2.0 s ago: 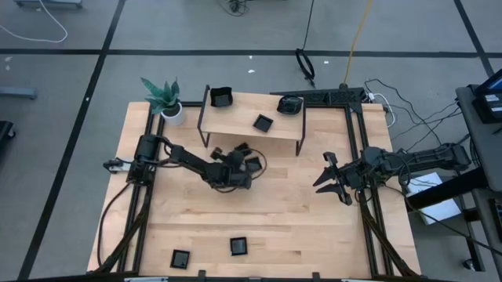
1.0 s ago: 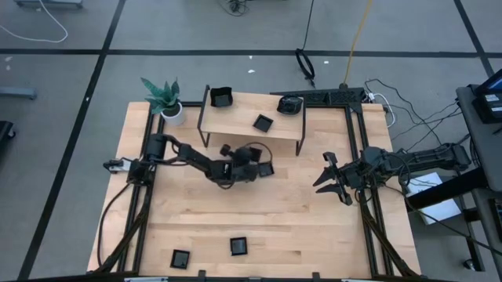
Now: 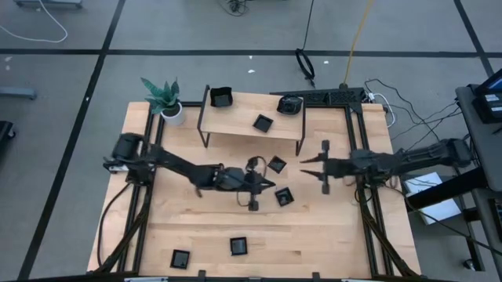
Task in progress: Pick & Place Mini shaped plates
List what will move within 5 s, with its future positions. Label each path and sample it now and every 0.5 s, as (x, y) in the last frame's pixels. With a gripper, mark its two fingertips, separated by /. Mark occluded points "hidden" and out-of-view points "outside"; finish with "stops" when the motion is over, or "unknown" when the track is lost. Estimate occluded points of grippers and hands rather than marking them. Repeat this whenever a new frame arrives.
black square mini plate: (277, 164) (277, 164) (277, 164) (276, 164) (274, 167) (272, 169) (270, 171) (271, 174) (271, 176) (271, 178) (263, 156)
robot's left gripper: (276, 185)/(276, 185) (249, 168)/(249, 169) (246, 163)/(248, 170) (246, 163)/(248, 171) (246, 163)/(248, 171) (246, 163)/(248, 171) (246, 163)/(248, 171) (247, 180)/(247, 188) (267, 171)/(267, 177) (270, 174)/(270, 179) (266, 173)/(266, 173)
robot's right gripper: (301, 171)/(301, 165) (284, 179)/(287, 166) (276, 171)/(281, 159) (275, 173)/(280, 160) (275, 174)/(279, 163) (273, 176)/(275, 166) (271, 177)/(272, 166) (275, 180)/(274, 169) (277, 184)/(274, 173) stops

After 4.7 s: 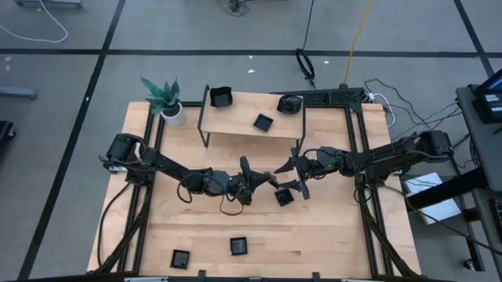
black square mini plate: (271, 179) (257, 140) (255, 123) (261, 121) stops
black square mini plate: (284, 197) (284, 197) (284, 197) (284, 197) (284, 197) (284, 197) (284, 197) (284, 197) (283, 195) (278, 190) (273, 184)
robot's left gripper: (270, 177)/(270, 178) (259, 157)/(259, 157) (258, 107)/(258, 107) (257, 115)/(257, 115) (258, 115)/(259, 116) (258, 108)/(262, 114) (262, 127)/(265, 135) (251, 130)/(254, 139) (244, 146)/(246, 155) (244, 150)/(246, 159) (244, 150)/(246, 160)
robot's right gripper: (277, 184)/(274, 173) (277, 185)/(275, 174) (279, 186)/(276, 174) (282, 184)/(279, 172) (282, 185)/(279, 173) (282, 185)/(279, 173) (286, 197)/(283, 186) (282, 196)/(279, 185) (283, 193)/(281, 187) (283, 189)/(283, 187) (279, 184)/(279, 184)

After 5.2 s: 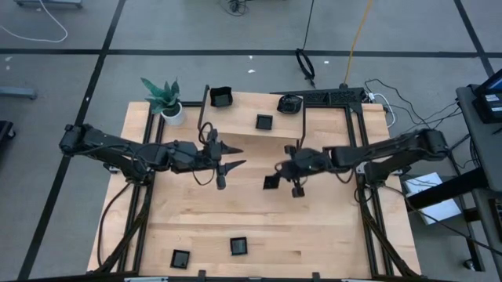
black square mini plate: (271, 182) (264, 134) (265, 121) stops
black square mini plate: (180, 259) (180, 259) (180, 259) (180, 259) (180, 259) (180, 259) (181, 258) (187, 248) (195, 236) (197, 220) (197, 217)
robot's left gripper: (244, 151)/(246, 160) (243, 157)/(244, 167) (242, 158)/(244, 167) (242, 158)/(244, 167) (234, 172)/(234, 181) (188, 234)/(192, 241) (170, 253)/(177, 256) (171, 255)/(178, 259) (188, 225)/(194, 229) (188, 216)/(195, 219) (180, 217)/(188, 218)
robot's right gripper: (275, 177)/(275, 177) (270, 117)/(270, 117) (268, 115)/(268, 115) (269, 116)/(269, 115) (269, 122)/(269, 114) (274, 159)/(271, 150) (286, 178)/(283, 168) stops

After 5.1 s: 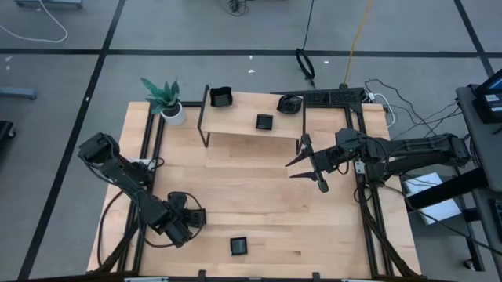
black square mini plate: (197, 217) (197, 217) (202, 213) (224, 180) (253, 146) (265, 151) (266, 148) (266, 147) (264, 146) (264, 135) (265, 118)
robot's left gripper: (182, 214)/(189, 216) (186, 215)/(193, 216) (193, 215)/(193, 215) (222, 173)/(222, 173) (254, 143)/(254, 143) (261, 149)/(261, 149) (260, 145)/(260, 146) (263, 148)/(265, 151) (258, 155)/(268, 174) (221, 156)/(239, 171) (221, 155)/(239, 169)
robot's right gripper: (289, 176)/(286, 167) (289, 176)/(286, 167) (289, 176)/(286, 167) (278, 178)/(276, 169) (269, 163)/(271, 155) (270, 154)/(272, 146) (271, 151)/(271, 149) (271, 149)/(271, 149) (271, 150)/(271, 150) (273, 116)/(273, 116) (270, 119)/(270, 119)

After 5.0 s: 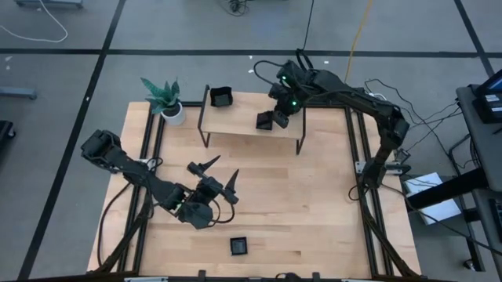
robot's right gripper: (270, 119)/(270, 119) (272, 117)/(272, 117) (273, 119)/(273, 119) (270, 118)/(270, 118) (271, 122)/(271, 122) (268, 124)/(268, 124) (269, 126)/(269, 126) (265, 122)/(266, 120) (266, 111)/(267, 107) (263, 150)/(263, 150) (261, 136)/(261, 136)

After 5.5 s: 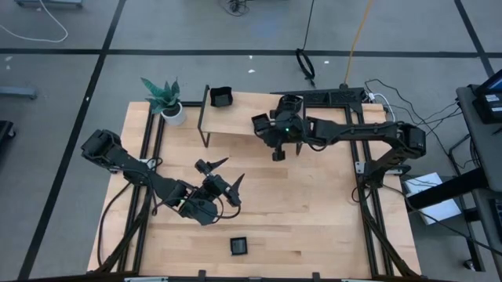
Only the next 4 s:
black square mini plate: (238, 246) (238, 246) (238, 246) (238, 246) (238, 247) (245, 204) (254, 149) (259, 117) (263, 117)
robot's left gripper: (230, 157)/(244, 173) (242, 174)/(250, 193) (239, 220)/(237, 240) (239, 226)/(238, 245) (237, 239)/(237, 243) (244, 225)/(244, 225) (246, 134)/(246, 134) (257, 113)/(257, 113) (258, 112)/(258, 112)
robot's right gripper: (260, 135)/(260, 135) (261, 133)/(261, 133) (265, 154)/(265, 153) (267, 163)/(267, 162) (268, 165)/(268, 164) (270, 164)/(270, 162) (285, 147)/(285, 146) stops

